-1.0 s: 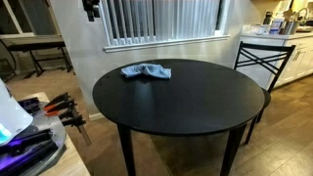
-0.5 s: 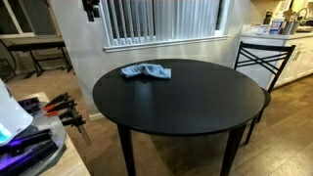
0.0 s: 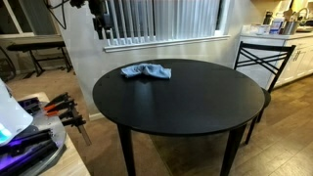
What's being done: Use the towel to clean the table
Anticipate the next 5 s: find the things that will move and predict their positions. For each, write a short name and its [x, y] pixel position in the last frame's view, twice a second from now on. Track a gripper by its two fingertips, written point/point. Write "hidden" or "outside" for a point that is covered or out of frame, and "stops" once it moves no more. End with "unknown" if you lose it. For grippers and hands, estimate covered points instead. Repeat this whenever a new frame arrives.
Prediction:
blue towel: [147, 71] [147, 71] [147, 71] [147, 71] [147, 71] [148, 71] [149, 70] [153, 71] [164, 75] [171, 83] [159, 86]
gripper: [108, 39]/[102, 40] [133, 57]/[127, 55] [138, 63]/[133, 61] [137, 63]/[132, 61] [138, 66]/[135, 63] [143, 71]/[140, 67] [145, 72]/[143, 70] [147, 71]/[146, 70] [161, 75]/[160, 74] [167, 81]/[167, 79] [154, 87]/[156, 85]

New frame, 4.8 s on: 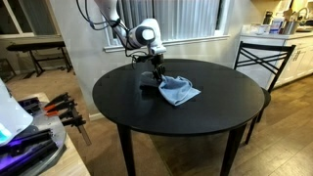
blue towel: [170, 88] [143, 85] [126, 78] [132, 72] [153, 70] [171, 75] [182, 82] [163, 83] [144, 84] [130, 78] [133, 73]
gripper: [161, 85]/[163, 84] [138, 84]/[139, 83] [117, 77]/[118, 76] [127, 72]/[126, 71] [150, 68]/[149, 68] [173, 70]/[172, 69] [176, 80]/[178, 79] [162, 86]/[164, 85] [136, 84]/[137, 83] [122, 76]/[123, 75] [128, 72]/[127, 72]

